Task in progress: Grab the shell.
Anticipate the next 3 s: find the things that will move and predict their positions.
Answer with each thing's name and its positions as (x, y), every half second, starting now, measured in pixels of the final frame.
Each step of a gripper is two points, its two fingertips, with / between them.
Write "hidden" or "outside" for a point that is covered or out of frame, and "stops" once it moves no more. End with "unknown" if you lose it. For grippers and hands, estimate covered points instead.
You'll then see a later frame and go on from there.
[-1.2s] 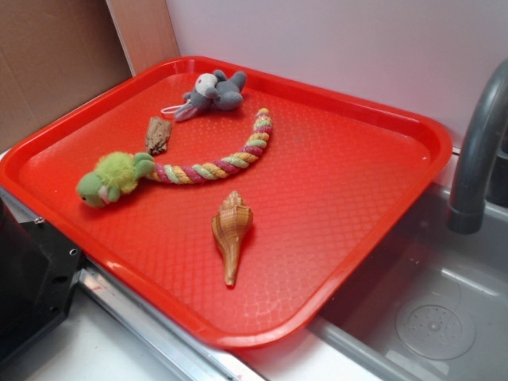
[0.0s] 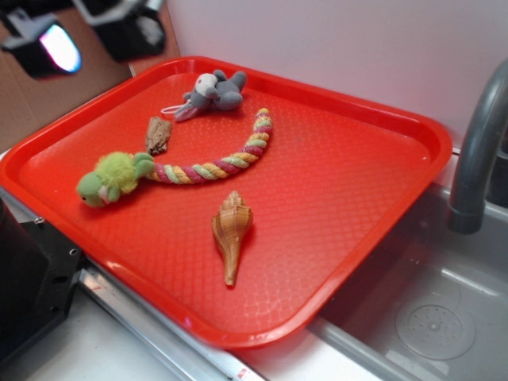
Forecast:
brown spiral seashell: (233, 233) (235, 234) (238, 235) (241, 236) (221, 220) (169, 164) (133, 91)
robot's right gripper: (90, 79)/(157, 63) (182, 177)/(256, 177) (211, 225)/(281, 235) (221, 227)/(287, 234) (225, 228)/(281, 233) (175, 155)/(227, 159) (135, 49)/(173, 41)

